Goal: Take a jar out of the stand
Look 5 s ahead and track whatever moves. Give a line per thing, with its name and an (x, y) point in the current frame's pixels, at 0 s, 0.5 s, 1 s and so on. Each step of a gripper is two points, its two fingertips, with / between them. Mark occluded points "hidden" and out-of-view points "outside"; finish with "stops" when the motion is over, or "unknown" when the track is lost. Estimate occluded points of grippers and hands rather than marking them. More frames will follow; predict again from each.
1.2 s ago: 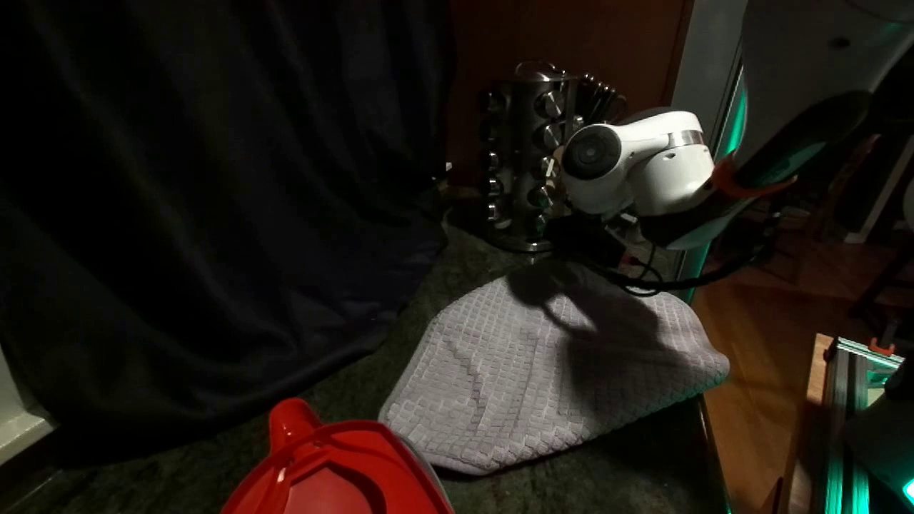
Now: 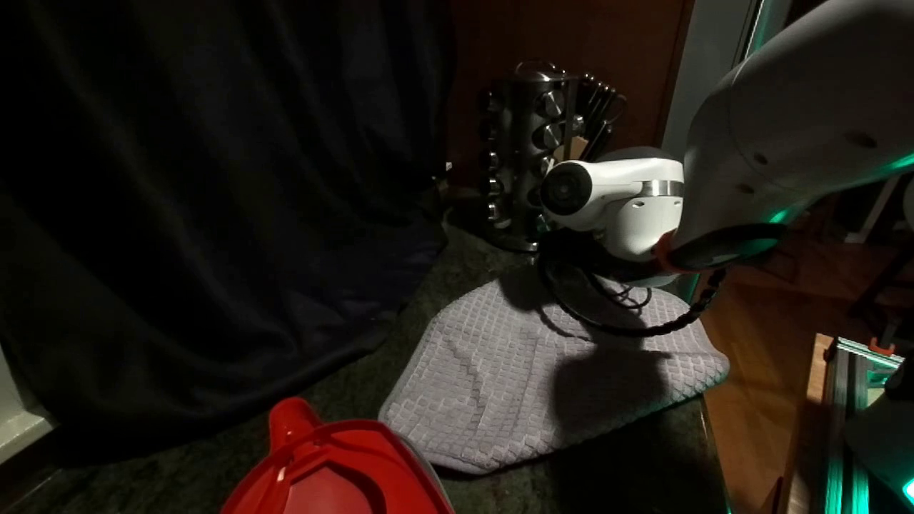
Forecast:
black robot gripper: (588, 254)/(631, 248) (599, 244)/(644, 238) (610, 235)/(657, 227) (621, 222)/(671, 213) (635, 203)/(687, 193) (648, 184)/(702, 172) (659, 176)/(712, 164) (659, 169)/(709, 160) (652, 155)/(702, 149) (647, 144)/(696, 141) (642, 136)/(692, 134)

